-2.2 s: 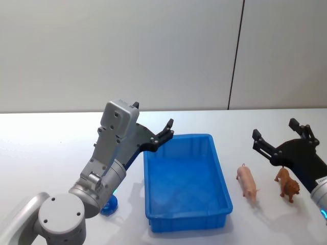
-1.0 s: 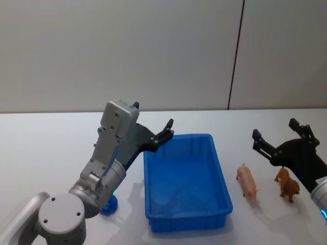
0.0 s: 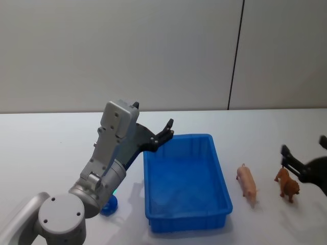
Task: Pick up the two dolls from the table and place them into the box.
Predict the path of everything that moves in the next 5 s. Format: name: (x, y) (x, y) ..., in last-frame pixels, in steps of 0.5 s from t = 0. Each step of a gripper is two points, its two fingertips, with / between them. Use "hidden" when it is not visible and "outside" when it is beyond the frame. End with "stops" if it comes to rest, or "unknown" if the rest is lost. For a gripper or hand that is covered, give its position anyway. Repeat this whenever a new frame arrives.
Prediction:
brown toy lion: (287, 184) (287, 184) (287, 184) (287, 184) (286, 183) (285, 181) (283, 179) (284, 169) (286, 140) (274, 117) (243, 120)
robot's right gripper: (286, 152)/(323, 143) (301, 175)/outside (294, 186)/outside (283, 189)/(315, 181) (272, 190)/(302, 181) (270, 189)/(294, 181) (274, 187)/(287, 183) (275, 179)/(288, 175) (279, 149)/(293, 145) (266, 122)/(279, 117) (233, 129)/(245, 124)

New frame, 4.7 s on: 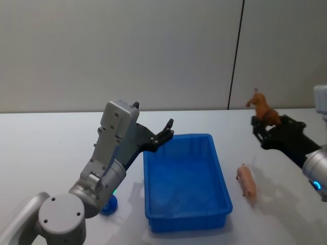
brown toy lion: (265, 110) (228, 127) (205, 157) (181, 187) (176, 193) stops
robot's right gripper: (254, 121)/(267, 117) (221, 138)/(232, 133) (192, 166)/(203, 161) (176, 180)/(198, 169) (178, 171)/(203, 159) (208, 146)/(234, 136) (241, 153)/(270, 147) (244, 160)/(272, 156) (247, 167)/(277, 164) (238, 174)/(267, 171) (236, 177)/(264, 174)

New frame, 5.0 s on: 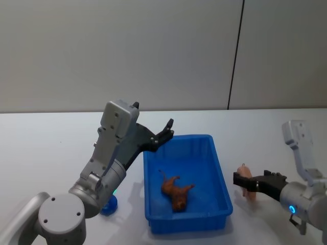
brown toy lion: (176, 193) (176, 193) (176, 193) (176, 193) (176, 193) (176, 193) (176, 193) (176, 193) (171, 190) stops
pink toy pig: (247, 183) (247, 183) (247, 183) (247, 182) (248, 174) (247, 148) (228, 136) (208, 168) (205, 189) stops
robot's right gripper: (236, 177)/(264, 174) (231, 178)/(259, 175) (232, 179)/(256, 177) (238, 179)/(249, 178) (241, 169)/(251, 168) (240, 144)/(251, 142) (221, 135)/(231, 133) (200, 153)/(209, 151) (182, 172)/(199, 169) (175, 172)/(200, 167) (182, 151)/(207, 144)

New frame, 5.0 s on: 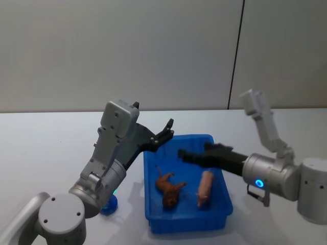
robot's left gripper: (137, 103)/(170, 120) (137, 103)/(170, 120) (137, 103)/(170, 120) (137, 104)/(170, 120) (121, 119)/(155, 134) (97, 161)/(131, 174) (85, 190)/(120, 201) (87, 192)/(120, 203) (87, 197)/(119, 206) (91, 188)/(122, 196) (94, 183)/(125, 191)
robot's right gripper: (182, 151)/(207, 144) (210, 133)/(237, 127) (240, 125)/(270, 120) (252, 123)/(283, 119) (256, 122)/(287, 118) stops

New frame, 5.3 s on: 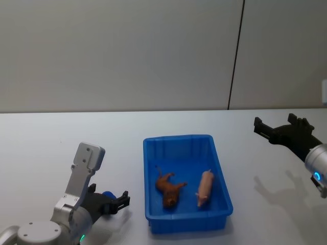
round blue toy: (107, 204) (107, 204) (107, 204) (108, 204) (109, 204) (105, 185) (115, 153) (137, 134) (163, 139) (181, 166) (193, 202)
robot's left gripper: (94, 185)/(124, 193) (93, 186)/(124, 194) (95, 192)/(125, 199) (98, 195)/(123, 202) (102, 196)/(119, 200) (100, 177)/(112, 180) (107, 141)/(117, 144) (135, 121)/(142, 123) (167, 128)/(171, 131) (193, 152)/(197, 155) (200, 161)/(213, 171)

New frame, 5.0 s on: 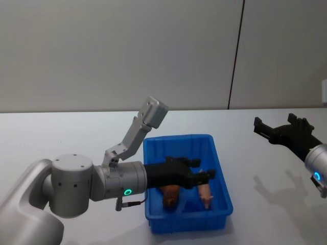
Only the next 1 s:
robot's left gripper: (200, 161)/(213, 171) (195, 156)/(217, 173) (179, 131)/(204, 148)

